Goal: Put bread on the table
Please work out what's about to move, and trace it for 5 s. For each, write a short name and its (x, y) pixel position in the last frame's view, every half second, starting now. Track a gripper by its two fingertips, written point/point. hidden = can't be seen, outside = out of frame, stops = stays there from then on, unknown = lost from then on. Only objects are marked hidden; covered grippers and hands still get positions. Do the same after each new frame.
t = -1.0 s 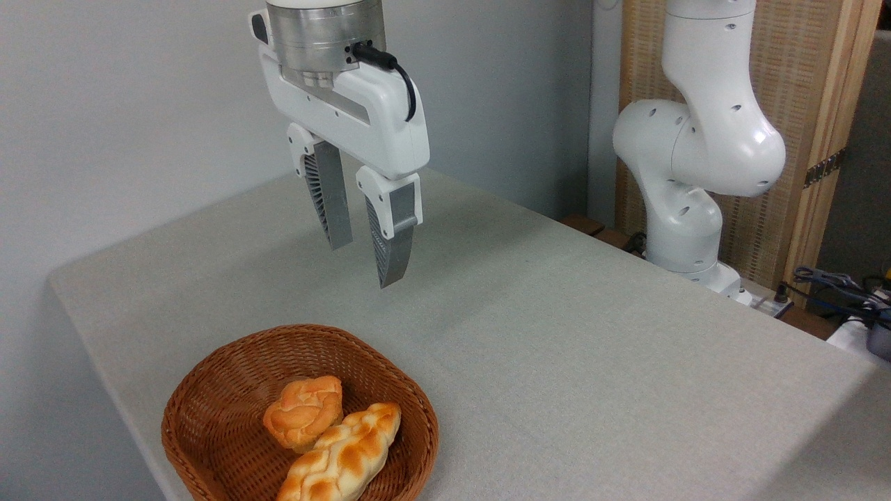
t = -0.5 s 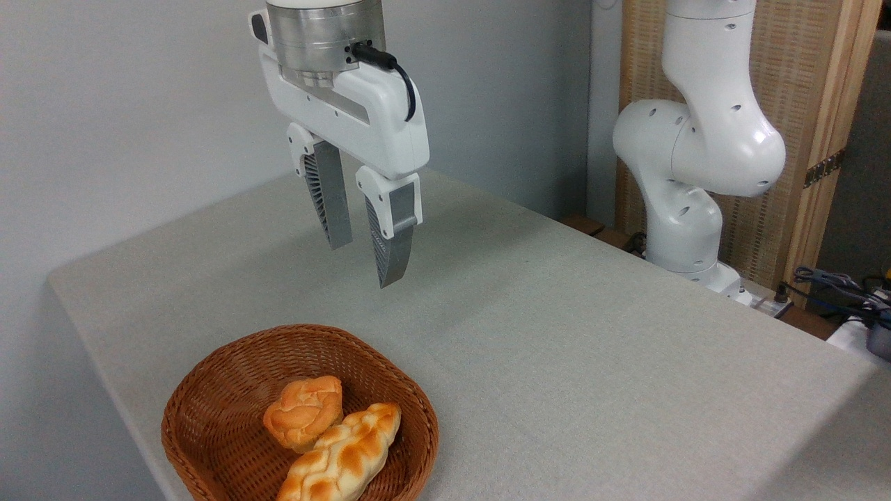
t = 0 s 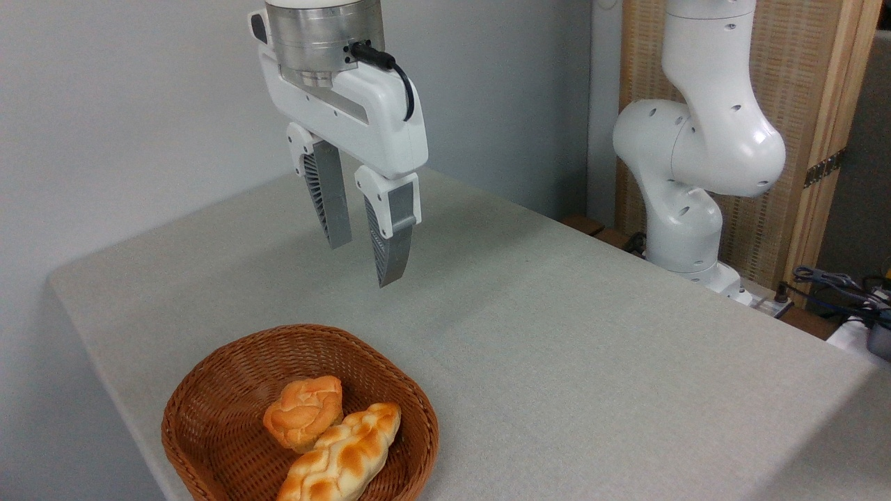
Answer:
round orange bread roll: (303, 412) (303, 412) (303, 412) (302, 412) (300, 414) (288, 400) (304, 338) (379, 285) (413, 300) (411, 307) (411, 310)
robot gripper: (340, 246)/(388, 284) (336, 248)/(386, 285) (269, 320)/(312, 367) (278, 380)/(313, 421) (292, 395)/(319, 427) (283, 381)/(303, 407) (298, 316)/(317, 339) (368, 267)/(390, 287) (395, 280)/(418, 301) (379, 273)/(408, 302) (340, 241)/(378, 271)

